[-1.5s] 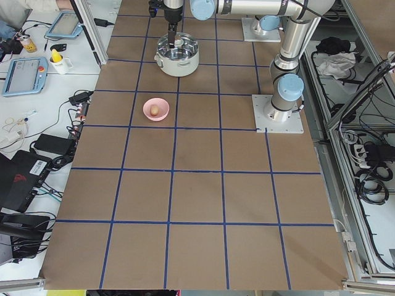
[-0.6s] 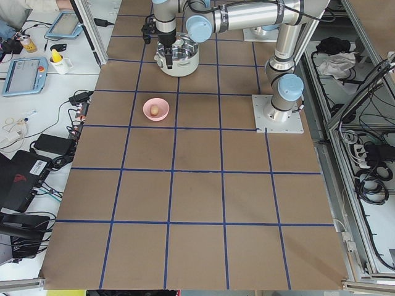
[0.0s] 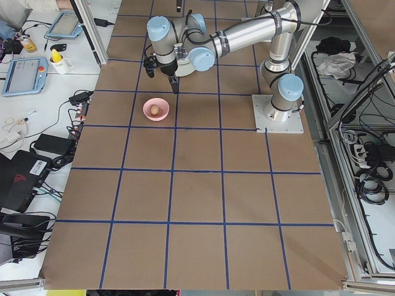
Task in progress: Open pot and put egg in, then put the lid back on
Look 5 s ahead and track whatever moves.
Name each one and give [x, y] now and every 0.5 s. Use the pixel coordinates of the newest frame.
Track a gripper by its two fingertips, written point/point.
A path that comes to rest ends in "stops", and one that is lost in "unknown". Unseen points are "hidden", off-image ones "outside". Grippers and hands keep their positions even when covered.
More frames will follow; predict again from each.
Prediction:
brown egg: [154, 110] [154, 110] [154, 110] [154, 110] [154, 110] [155, 111] [155, 111] [157, 111] [156, 104] [154, 92] [161, 76]
glass pot lid: [178, 46] [178, 46] [178, 46] [178, 46] [178, 45] [179, 39] [182, 20] [184, 5] hidden hidden hidden
left gripper: [176, 94]/[175, 84] [172, 99]/[170, 90] [167, 105]/[166, 96] [163, 111]/[162, 101] [162, 113]/[160, 104] [161, 116]/[158, 106] [161, 116]/[157, 108] [160, 116]/[157, 109] [159, 107]/[156, 102] [157, 96]/[155, 90] [164, 79]/[162, 74]
right gripper: [178, 12]/[179, 6] [178, 23]/[178, 16] [177, 33]/[178, 26] [177, 43]/[177, 36] [177, 42]/[178, 37] [178, 34]/[179, 30] [180, 16]/[181, 12] outside outside outside outside

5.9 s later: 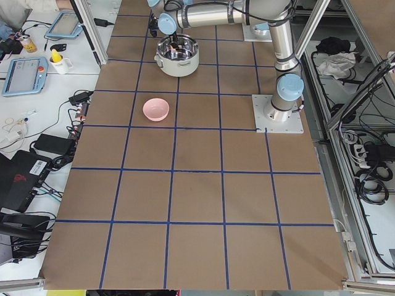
glass pot lid: hidden hidden hidden hidden hidden [179, 27] [179, 31] [179, 36] [180, 40] [179, 42] [179, 44]
right gripper: outside outside outside outside outside [178, 23]/[179, 19] [179, 28]/[179, 24] [179, 33]/[179, 29] [179, 38]/[180, 34] stops

